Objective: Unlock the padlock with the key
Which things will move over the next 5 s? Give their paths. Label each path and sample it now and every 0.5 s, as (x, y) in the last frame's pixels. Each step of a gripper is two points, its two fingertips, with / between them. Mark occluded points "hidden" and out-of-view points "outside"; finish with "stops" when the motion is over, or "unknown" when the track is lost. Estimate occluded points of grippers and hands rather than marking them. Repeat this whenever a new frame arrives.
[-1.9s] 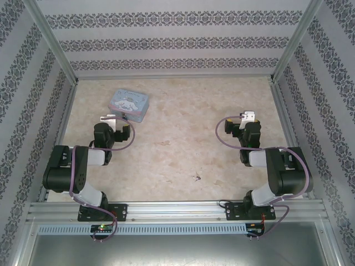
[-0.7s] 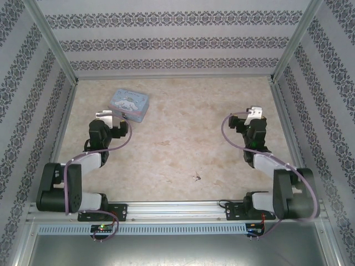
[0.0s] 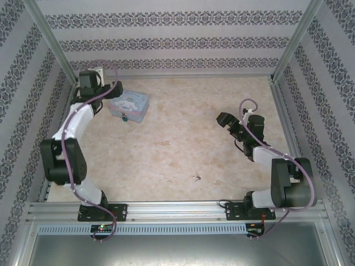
light blue cartoon tin box: (129, 105) (129, 105) (148, 116) (165, 126) (173, 131) (174, 131) stops
small blue padlock: (125, 117) (125, 117) (145, 129) (163, 140) (174, 145) stops
robot's left gripper: (99, 88)/(118, 86) (106, 93)/(121, 89) (125, 101)/(137, 96) (151, 126)/(164, 121) (146, 125)/(160, 119) (155, 127)/(169, 120) (157, 127)/(171, 120) (148, 128)/(162, 121) (143, 144)/(156, 134) stops
robot's right gripper: (218, 116)/(228, 124) (209, 130)/(219, 137) (205, 136)/(220, 142) (201, 133)/(214, 141) (197, 133)/(209, 140) (192, 131)/(205, 138) (209, 125)/(221, 134) (200, 152)/(210, 156) (197, 172)/(208, 171) (197, 176)/(205, 175) (201, 175)/(202, 174)

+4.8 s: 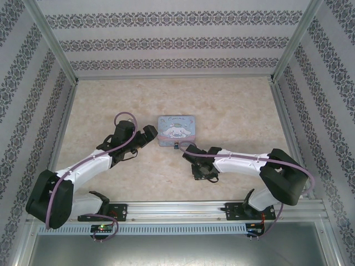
robot's left gripper: (143, 142)/(156, 132) (144, 142)/(157, 132) (151, 141)/(164, 132) (165, 145)/(177, 139) (179, 152)/(185, 149) (182, 153)/(186, 150) (183, 149)/(186, 148) (184, 148)/(185, 148) (183, 141)/(184, 141) (173, 139)/(182, 137) (160, 146)/(175, 140)
robot's right gripper: (199, 176)/(204, 175) (194, 170)/(194, 170) (195, 163)/(196, 163) (192, 161)/(193, 161) (189, 155)/(189, 155) (189, 154)/(189, 154) (188, 154)/(189, 154) (188, 153)/(188, 153) (194, 138)/(209, 144) (191, 150)/(202, 153) (191, 161)/(199, 163)

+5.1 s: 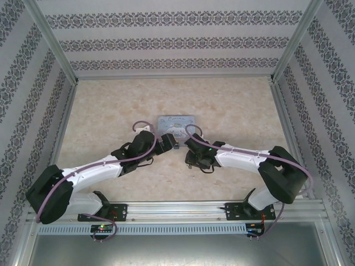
robot's left gripper: (158, 146)/(173, 139) (153, 145)/(168, 138) (153, 146)/(168, 139) (153, 146)/(168, 139) (155, 147)/(170, 140) (160, 146)/(175, 139) (172, 147)/(183, 137) (181, 137)/(184, 123) (187, 136)/(187, 125) (188, 131)/(187, 124) (188, 128)/(188, 124)
robot's right gripper: (190, 160)/(197, 162) (187, 161)/(194, 163) (189, 163)/(194, 164) (189, 164)/(191, 164) (189, 165)/(189, 165) (189, 155)/(190, 155) (195, 143)/(196, 143) (193, 130)/(193, 130) (189, 124)/(189, 124) stops

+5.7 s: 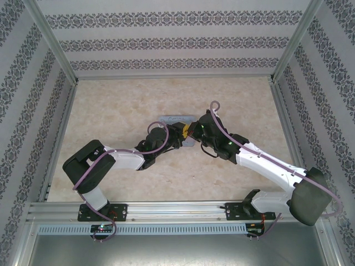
robot's left gripper: (188, 127)/(187, 125) (187, 126)/(187, 126) (183, 125)/(183, 125) (190, 116)/(190, 116) (189, 116)/(189, 116) (188, 114)/(189, 114) (189, 115)/(189, 115) (184, 121)/(189, 113) (179, 126)/(185, 118) (180, 132)/(184, 125) (180, 133)/(184, 127)
robot's right gripper: (190, 127)/(191, 128) (192, 128)/(192, 128) (202, 128)/(211, 135) (191, 124)/(195, 127) (189, 121)/(192, 123) (188, 120)/(190, 122) (188, 121)/(188, 122) (189, 124)/(189, 124) (191, 131)/(191, 131) (188, 135)/(188, 135) (187, 134)/(187, 134)

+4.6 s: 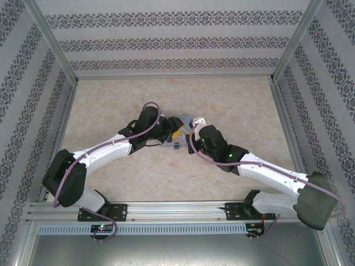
small keys on a ring: hidden hidden hidden hidden hidden (180, 123) (179, 117) stops
robot's left gripper: (180, 132)/(184, 125) (180, 133)/(184, 128) (182, 132)/(184, 129) (183, 131)/(183, 131) (182, 131)/(182, 131) (178, 115)/(178, 115) (176, 110)/(176, 110) stops
robot's right gripper: (188, 134)/(188, 134) (186, 134)/(187, 134) (184, 134)/(185, 134) (184, 134)/(185, 134) (195, 121)/(207, 120) (193, 117)/(200, 123) (187, 111)/(190, 116) (181, 111)/(182, 115) (179, 111)/(180, 114) stops

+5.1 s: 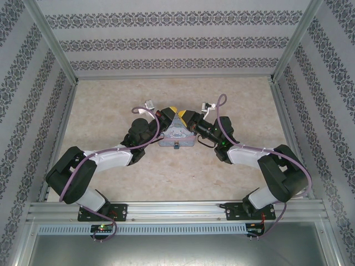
light blue cartoon tin box: (176, 131) (176, 131) (176, 131) (176, 131) (175, 130) (174, 129) (174, 127) (175, 125) stops
small keys on a ring: (178, 114) (178, 115) (181, 122) (185, 130) stops
robot's left gripper: (176, 109)/(176, 109) (175, 109)/(175, 109) (167, 117)/(173, 110) (158, 138)/(173, 134) (166, 154)/(181, 156) (171, 149)/(186, 152) (171, 146)/(185, 149) (174, 141)/(188, 145) (175, 138)/(188, 138) (176, 139)/(185, 138) (177, 140)/(182, 139)
robot's right gripper: (179, 113)/(179, 115) (178, 114)/(178, 114) (182, 120)/(182, 121) (188, 128)/(188, 128) (188, 131)/(189, 132) (189, 129)/(189, 129) (188, 126)/(188, 126) stops

